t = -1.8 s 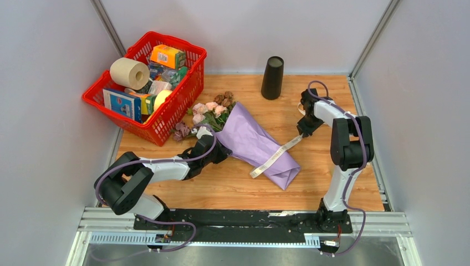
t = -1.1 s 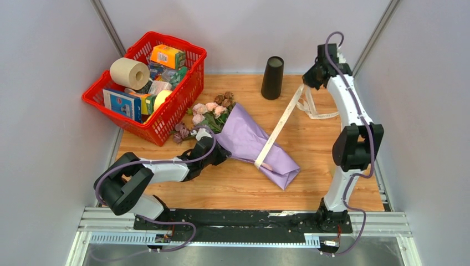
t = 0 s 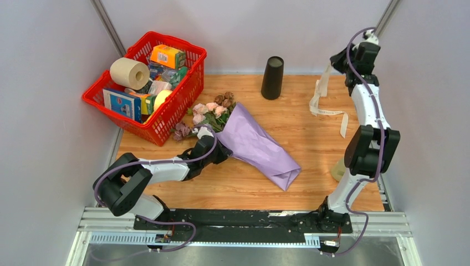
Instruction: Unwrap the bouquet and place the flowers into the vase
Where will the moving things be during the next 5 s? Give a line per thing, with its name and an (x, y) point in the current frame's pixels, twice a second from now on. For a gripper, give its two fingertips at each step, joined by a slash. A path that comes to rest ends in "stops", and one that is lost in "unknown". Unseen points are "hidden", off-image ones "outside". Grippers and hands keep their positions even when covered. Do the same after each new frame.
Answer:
cream ribbon: (324, 102) (320, 103) (319, 103) (318, 101) (317, 98) (317, 97) stops
robot's left gripper: (231, 151)/(231, 151) (231, 146)/(239, 143) (226, 142)/(235, 140) (219, 141)/(228, 139) (215, 134)/(224, 133) (212, 137)/(222, 136) (203, 138)/(217, 140) (208, 150)/(221, 153) (201, 150)/(215, 151) (187, 155)/(202, 154) (187, 156)/(201, 154)
robot's right gripper: (333, 58)/(334, 58) (330, 86)/(338, 94) (326, 105)/(334, 114) (327, 110)/(334, 118) (328, 101)/(331, 105) (321, 88)/(325, 93) (316, 88)/(325, 94) (267, 130)/(274, 129) (245, 155)/(250, 152) (241, 162)/(247, 158) (259, 134)/(265, 133)

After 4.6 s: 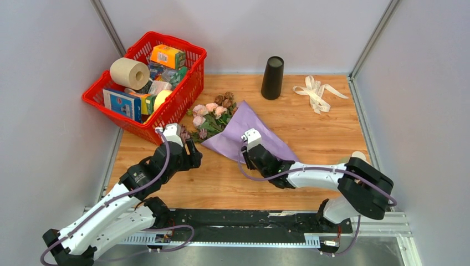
purple and pink wrapping paper: (253, 145) (261, 140) (269, 137) (269, 139) (270, 138) (270, 138) (271, 139) (271, 140) (271, 140) (271, 141) (265, 146)
robot's left gripper: (186, 156)/(201, 154) (187, 157)/(202, 155) (197, 157)/(211, 156) (198, 158)/(213, 157) (201, 154)/(215, 153) (201, 154)/(215, 154) (200, 150)/(215, 150) (200, 148)/(215, 147) (201, 149)/(216, 148) (205, 150)/(218, 149) (201, 146)/(215, 145)
robot's right gripper: (245, 155)/(251, 152) (268, 129)/(275, 127) (285, 127)/(293, 128) (283, 122)/(296, 125) (270, 122)/(285, 122) (271, 130)/(272, 130) (260, 136)/(260, 136) (240, 169)/(241, 168) (244, 162)/(249, 158) (247, 138)/(253, 135) (244, 174)/(248, 172)

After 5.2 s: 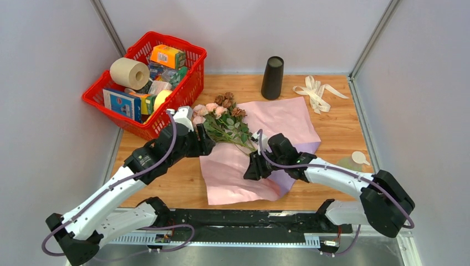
purple and pink wrapping paper: (259, 150) (256, 156) (256, 157) (256, 157) (256, 157) (256, 157) (256, 157) (256, 157) (257, 158) (261, 159) (264, 161)
robot's left gripper: (201, 143)/(214, 142) (209, 162)/(221, 161) (211, 173)/(222, 172) (207, 173)/(219, 172) (205, 173)/(217, 172) (206, 172)/(217, 171) (225, 170)/(235, 170) (268, 177)/(275, 179) (294, 188)/(301, 191) (296, 197)/(303, 201) (287, 188)/(296, 193)
robot's right gripper: (244, 177)/(247, 175) (246, 184)/(252, 182) (245, 156)/(257, 153) (253, 151)/(268, 147) (261, 153)/(271, 150) (278, 155)/(289, 153) (284, 158)/(297, 157) (285, 154)/(300, 155) (287, 137)/(303, 138) (284, 138)/(300, 139) (278, 141)/(294, 142)

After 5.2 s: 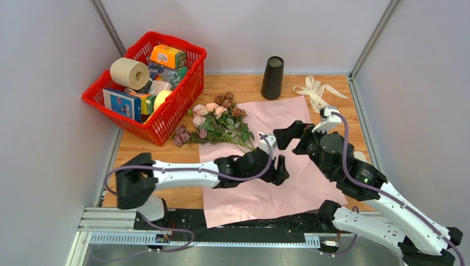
brown rose stem: (236, 118) (236, 118) (236, 118) (236, 118) (236, 117) (239, 114) (246, 104) (249, 92) (251, 85) (254, 84) (258, 83)
robot's left gripper: (275, 168)/(288, 174) (207, 138)/(223, 138) (187, 145)/(203, 148) (179, 147)/(195, 150) (178, 148)/(194, 150) (175, 147)/(191, 149) (176, 147)/(192, 149) (203, 144)/(216, 147) (242, 146)/(251, 152) (249, 147)/(255, 152) (250, 148)/(256, 154)
robot's right gripper: (274, 131)/(296, 132) (264, 137)/(287, 135) (251, 140)/(263, 136) (250, 141)/(255, 139) (248, 142)/(252, 141) (249, 137)/(250, 137) (255, 132)/(256, 132) (252, 125)/(252, 125) (248, 126)/(248, 126) (252, 128)/(252, 128) (255, 128)/(255, 128)

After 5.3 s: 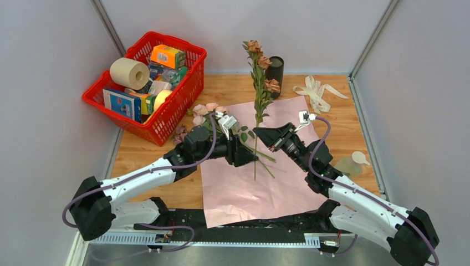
brown rose stem: (260, 83) (259, 80) (257, 78) (253, 75) (278, 44) (297, 17) (287, 17) (283, 21) (283, 29) stops
robot's left gripper: (253, 153)/(258, 158) (255, 154)/(255, 154) (248, 157)/(248, 157) (242, 158)/(242, 158) (219, 143)/(231, 150) (192, 146)/(206, 152) (192, 147)/(207, 153) (191, 146)/(206, 153) (191, 147)/(206, 153) (190, 146)/(205, 152) (185, 145)/(201, 150)
robot's right gripper: (253, 129)/(254, 129) (251, 130)/(256, 130) (244, 116)/(256, 113) (247, 109)/(249, 109) (268, 67)/(268, 67) (289, 24)/(289, 23) (283, 23)/(283, 23) (275, 46)/(282, 44) (281, 48)/(293, 46) (268, 63)/(280, 61) (242, 111)/(247, 108)

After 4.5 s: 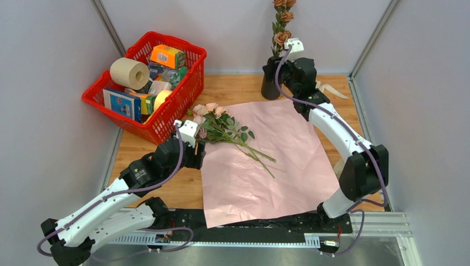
peach rose stem: (230, 126) (230, 126) (230, 126) (230, 126) (230, 121) (233, 97) (245, 55) (271, 27) (285, 11) (282, 14) (271, 30)
robot's right gripper: (264, 67)/(275, 65) (240, 115)/(245, 113) (236, 129)/(242, 126) (232, 134)/(238, 131) (236, 133)/(236, 133) (239, 113)/(240, 113) (249, 74)/(250, 74) (274, 27)/(276, 26) (284, 13)/(285, 13) (281, 19)/(283, 19) (272, 42)/(282, 41)

